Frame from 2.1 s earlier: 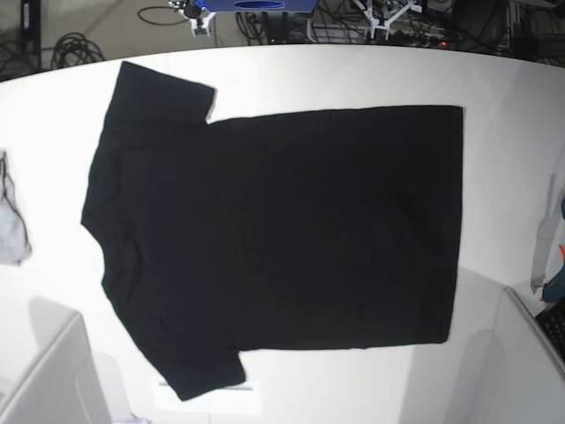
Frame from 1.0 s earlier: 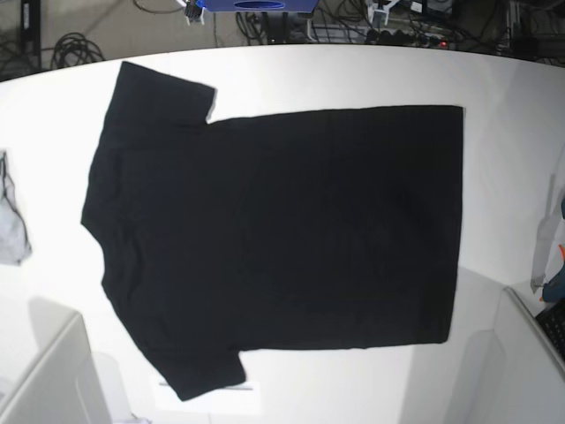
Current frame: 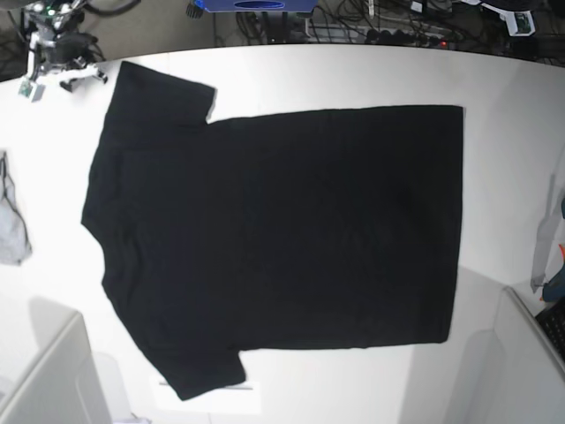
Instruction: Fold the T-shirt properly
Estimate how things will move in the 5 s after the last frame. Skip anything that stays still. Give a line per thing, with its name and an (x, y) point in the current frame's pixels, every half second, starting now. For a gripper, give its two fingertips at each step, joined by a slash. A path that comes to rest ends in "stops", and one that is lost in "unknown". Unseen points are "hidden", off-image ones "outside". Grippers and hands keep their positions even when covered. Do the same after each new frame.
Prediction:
black T-shirt: (267, 231) (267, 231) (267, 231) (267, 231) (267, 231) (267, 231) (272, 216) (277, 206) (278, 214) (278, 231) (281, 243)
robot's left gripper: (499, 52)/(498, 52) (502, 64)/(502, 64) (500, 65)/(483, 68) (497, 93)/(472, 106) (483, 119)/(461, 135) (453, 126)/(448, 129) (469, 111)/(468, 112) (470, 111)/(469, 111) (477, 128)/(477, 128) (473, 166)/(473, 167) (478, 186)/(478, 187)
robot's right gripper: (68, 95)/(65, 93) (97, 124)/(77, 111) (127, 130)/(105, 121) (121, 123)/(114, 120) (119, 120)/(119, 120) (119, 120)/(118, 120) (117, 94)/(116, 94) (120, 98)/(119, 98) (101, 143)/(101, 142) (114, 198)/(114, 198) (121, 238)/(120, 237)

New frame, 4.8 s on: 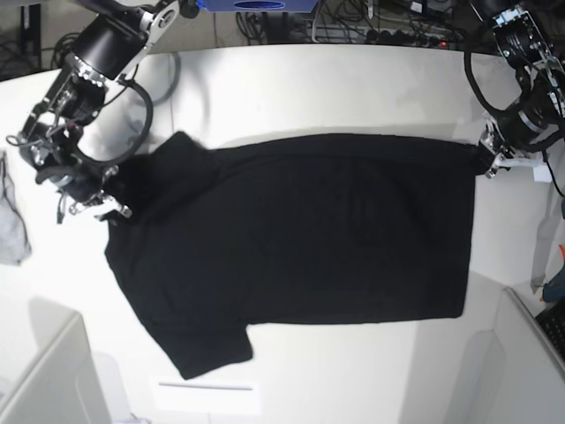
black T-shirt: (282, 241) (281, 247) (279, 252) (279, 254) (279, 254) (279, 254) (279, 254) (279, 254) (279, 254) (277, 246) (285, 213)
robot's left gripper: (473, 173)/(473, 173) (486, 202)/(485, 203) (471, 208)/(470, 209) (475, 203)/(475, 204) (475, 218)/(475, 219) (522, 193)/(507, 230) (483, 150)/(468, 172) (475, 167)/(458, 185) (460, 178)/(459, 179) (464, 201)/(463, 202) (477, 131)/(475, 132)
robot's right gripper: (126, 227)/(125, 227) (113, 241)/(112, 241) (118, 259)/(117, 258) (133, 265)/(132, 264) (131, 267)/(130, 266) (89, 268)/(77, 248) (112, 180)/(101, 161) (116, 179)/(108, 158) (110, 199)/(106, 179) (93, 210)/(93, 209) (105, 164)/(105, 163)

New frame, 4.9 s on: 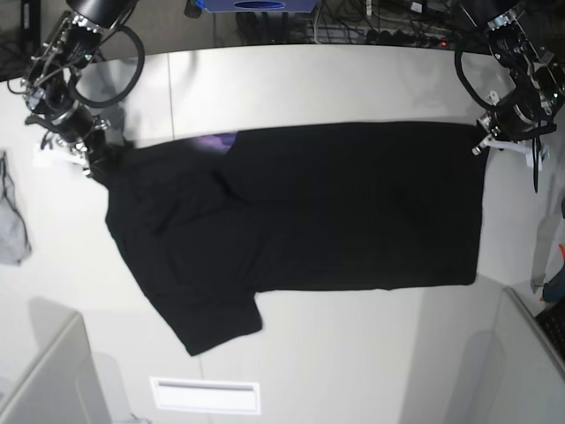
black T-shirt: (285, 221) (282, 182) (291, 156) stops
robot's left gripper: (477, 147)/(476, 148) (478, 106)/(476, 107) (492, 87)/(490, 88) (493, 86)/(492, 87) (535, 79)/(512, 106) (540, 144)/(540, 144) (546, 147)/(546, 147) (533, 154)/(532, 154) (537, 191)/(515, 213) (498, 225)/(470, 241) (503, 225)/(477, 243)
robot's right gripper: (103, 175)/(103, 174) (98, 117)/(98, 116) (111, 85)/(111, 84) (113, 81)/(113, 80) (73, 101)/(68, 83) (116, 259)/(103, 243) (155, 275)/(136, 268) (175, 268)/(155, 265) (168, 264)/(168, 264) stops

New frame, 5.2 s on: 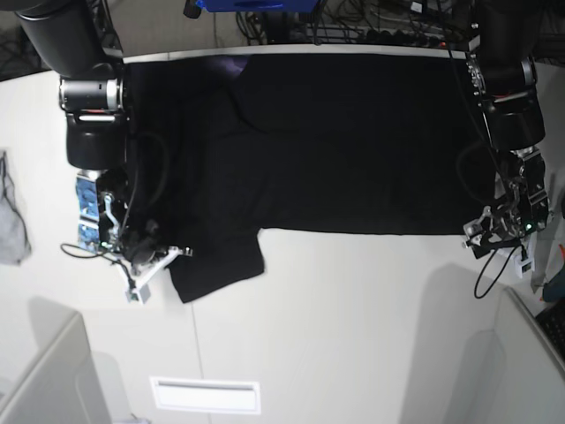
black T-shirt: (291, 156) (291, 156) (291, 154) (291, 151) (292, 137) (292, 123) (292, 110) (294, 105) stops
robot's left gripper: (497, 227)/(468, 241) (480, 234)/(479, 234) (468, 231)/(467, 231) (480, 226)/(479, 226) (494, 207)/(493, 207) (498, 175)/(497, 176) (495, 152)/(493, 152) (493, 142)/(492, 142) (493, 126)/(492, 126) (505, 121)/(494, 122) (475, 127)/(475, 127)
robot's right gripper: (170, 264)/(170, 264) (170, 265)/(170, 265) (159, 271)/(159, 271) (143, 268)/(142, 268) (120, 233)/(120, 233) (103, 195)/(102, 195) (97, 136)/(97, 135) (112, 109)/(112, 109) (114, 85)/(114, 85) (110, 83)/(97, 77) (117, 114)/(117, 113)

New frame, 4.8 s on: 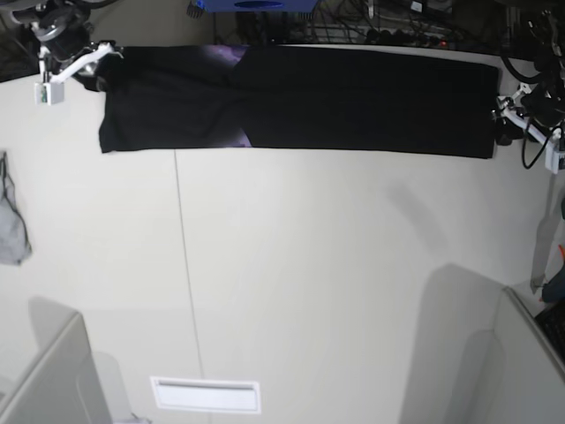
black T-shirt: (296, 100) (295, 106) (292, 168) (288, 192) (282, 190) (279, 189) (280, 189) (300, 190) (267, 189) (264, 189) (261, 189)
robot's left gripper: (522, 140)/(496, 141) (467, 119)/(467, 119) (458, 189)/(457, 189) (480, 221)/(480, 221) (514, 198)/(480, 216) (472, 192)/(446, 205) (462, 199)/(460, 200) (465, 210)/(462, 210) (362, 203)/(359, 203) (332, 210)/(329, 210) (326, 205)/(323, 205)
robot's right gripper: (108, 99)/(97, 97) (120, 116)/(120, 116) (115, 203)/(115, 203) (103, 214)/(102, 214) (84, 229)/(84, 229) (94, 221)/(93, 221) (92, 221)/(92, 221) (93, 216)/(92, 216) stops

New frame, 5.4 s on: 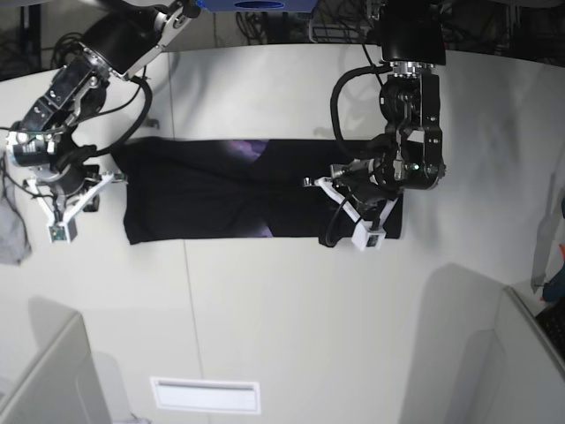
black T-shirt: (260, 189) (260, 189) (259, 189) (258, 189) (258, 188) (258, 188) (258, 188) (255, 190) (239, 206) (254, 207) (269, 204)
robot's left gripper: (323, 204)/(320, 204) (323, 204)/(320, 204) (315, 209)/(312, 208) (316, 209)/(313, 208) (280, 209)/(242, 199) (434, 203)/(434, 203) (484, 164)/(483, 164) (406, 186)/(406, 186) (338, 190)/(338, 190) (335, 194)/(335, 194) (345, 195)/(344, 195)
robot's right gripper: (93, 215)/(93, 215) (93, 214)/(93, 214) (93, 214)/(93, 214) (93, 214)/(93, 214) (93, 215)/(93, 215) (111, 207)/(92, 206) (150, 208)/(123, 202) (162, 199)/(151, 196) (142, 231)/(139, 230) (224, 238)/(220, 238) (282, 226)/(278, 226)

